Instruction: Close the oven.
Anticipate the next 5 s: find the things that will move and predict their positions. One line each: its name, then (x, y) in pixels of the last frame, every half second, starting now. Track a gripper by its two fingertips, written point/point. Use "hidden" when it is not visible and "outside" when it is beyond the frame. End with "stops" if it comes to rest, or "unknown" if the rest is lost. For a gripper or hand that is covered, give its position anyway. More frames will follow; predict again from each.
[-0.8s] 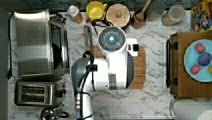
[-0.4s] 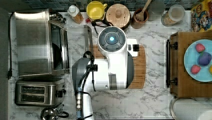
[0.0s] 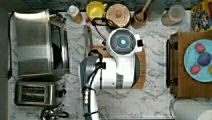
gripper: (116, 50)/(114, 48) (114, 49)/(111, 48) (110, 54)/(108, 53) (109, 51)/(107, 51) (106, 48)/(104, 48) (99, 46)/(97, 46) (95, 45)/(93, 46) (94, 47)/(92, 47) (93, 51)/(92, 50) (93, 50)/(91, 50) (90, 49)/(88, 49)

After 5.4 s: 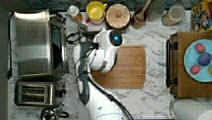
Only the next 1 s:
glass toaster oven door: (76, 48) (72, 48) (66, 48)
gripper: (87, 48)/(84, 48) (79, 47)/(76, 48) (67, 49)/(64, 49)

